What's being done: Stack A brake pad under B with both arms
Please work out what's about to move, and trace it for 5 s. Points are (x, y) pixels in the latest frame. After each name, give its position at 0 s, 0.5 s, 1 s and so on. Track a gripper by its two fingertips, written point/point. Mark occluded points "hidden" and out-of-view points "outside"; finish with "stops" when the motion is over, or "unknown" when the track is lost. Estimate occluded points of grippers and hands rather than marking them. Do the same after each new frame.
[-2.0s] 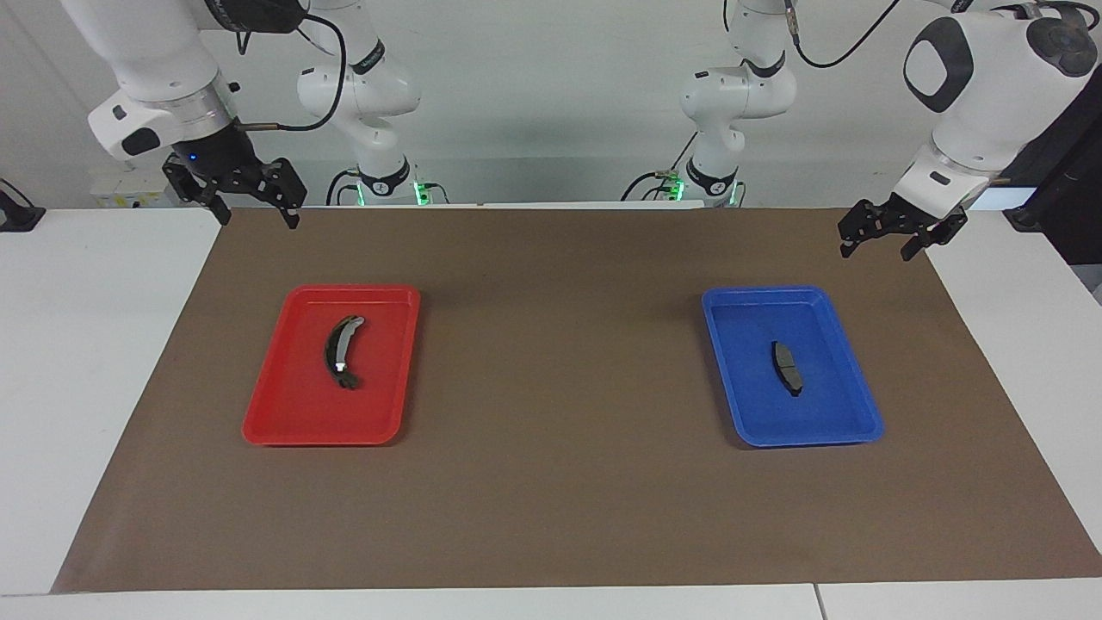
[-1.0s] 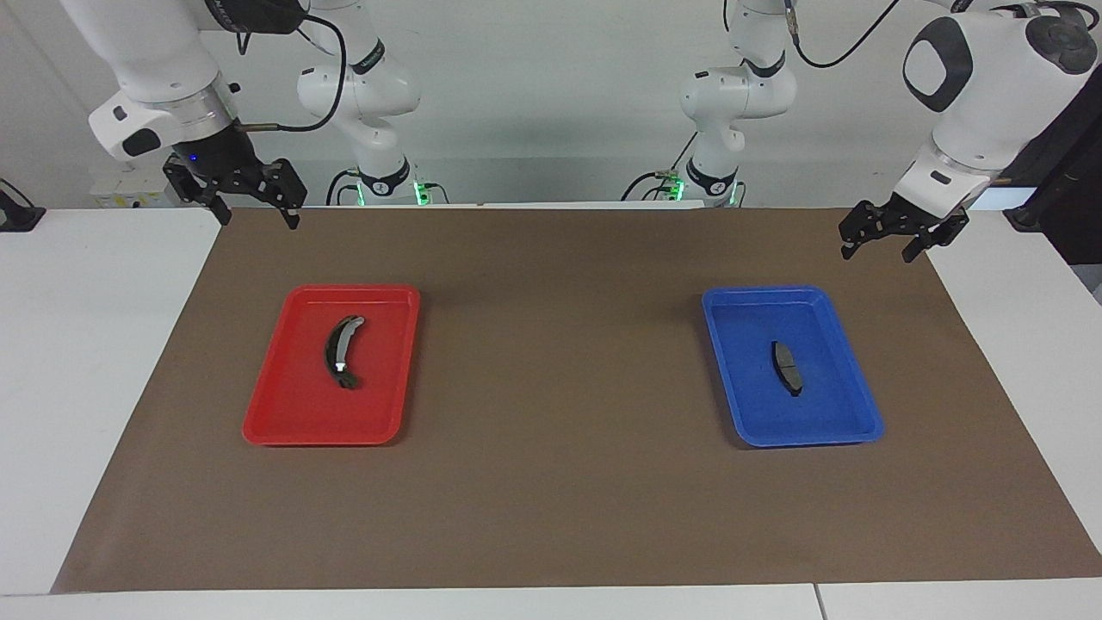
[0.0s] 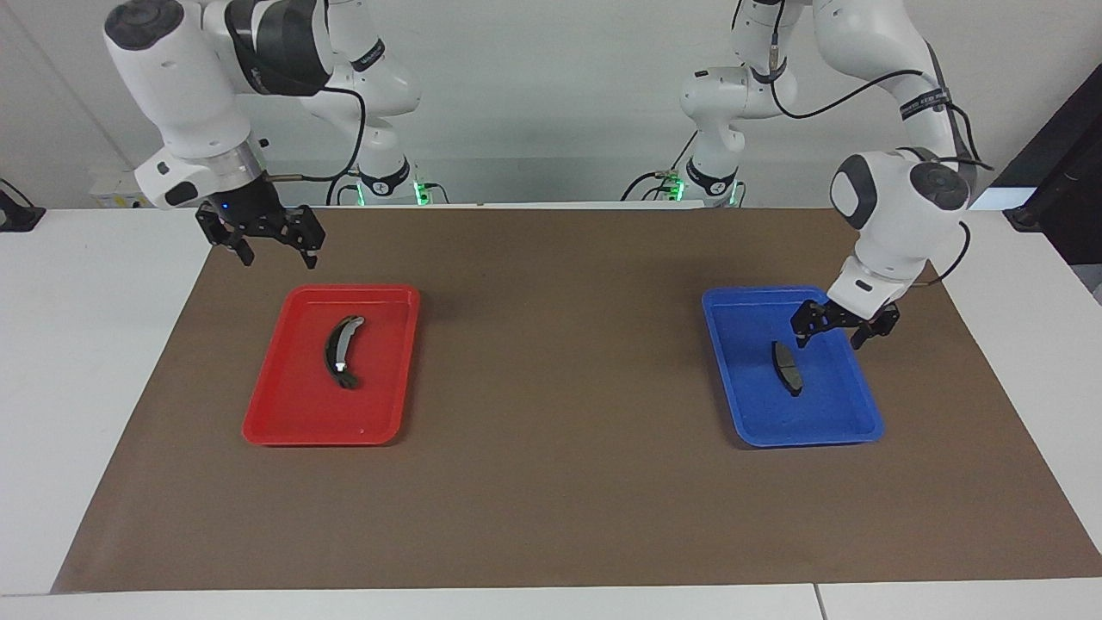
curved brake shoe: (343, 351) (343, 351) (343, 351) (343, 351) (344, 351) (340, 348) (326, 343) (346, 330) (398, 322) (479, 327) (552, 348)
small dark brake pad: (787, 367) (787, 367) (787, 367) (789, 361) (760, 352) (685, 353) (615, 358) (592, 360) stops
robot's left gripper: (804, 346)/(854, 346) (780, 362)/(827, 362) (775, 370)/(814, 369) (784, 369)/(803, 369) (758, 348)/(779, 348) (672, 351)/(692, 351) (605, 360)/(625, 360) (572, 362)/(595, 362) (591, 359)/(636, 356) (690, 335)/(739, 333) (794, 301)/(845, 299)
robot's right gripper: (255, 264)/(313, 267) (294, 329)/(345, 329) (310, 350)/(358, 347) (315, 357)/(361, 354) (321, 357)/(359, 354) (330, 358)/(352, 356) (313, 344)/(336, 343) (327, 325)/(351, 325) (372, 321)/(396, 321) (455, 324)/(478, 322) (539, 356)/(562, 355)

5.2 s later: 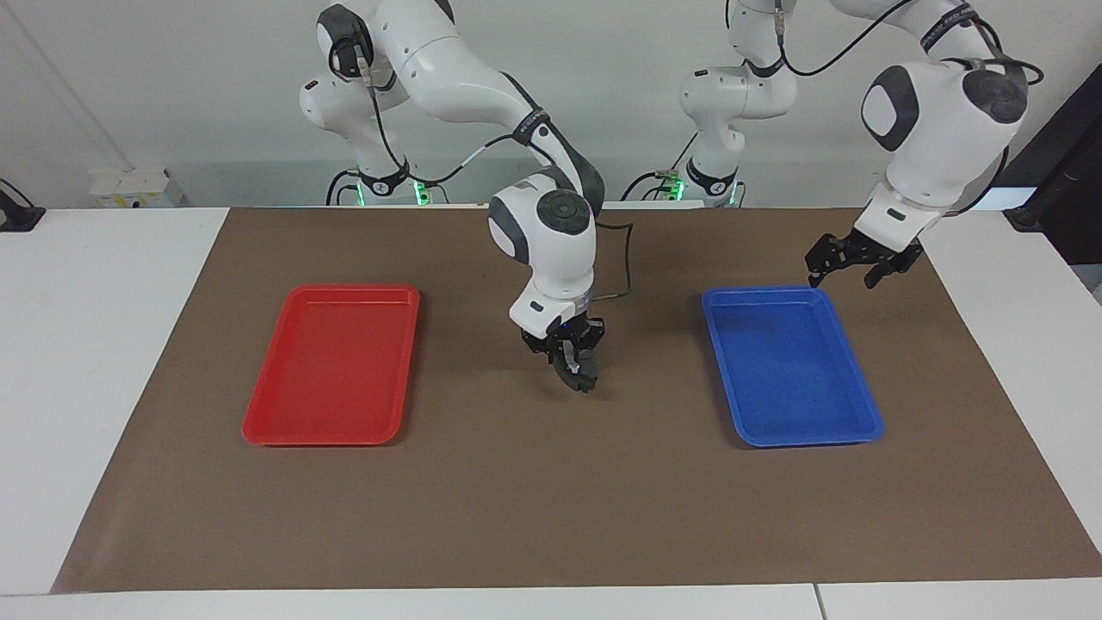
robot's left gripper: (819, 283)/(871, 282) (863, 245)/(919, 244) stops
robot's right gripper: (551, 361)/(573, 359) (560, 365)/(582, 363) (564, 363)/(585, 361) (564, 362)/(585, 360) (564, 362)/(585, 360) (555, 356)/(598, 350) (520, 351)/(570, 347) (396, 338)/(452, 346) (276, 291)/(334, 302) (227, 232)/(286, 244) (218, 214)/(277, 225)

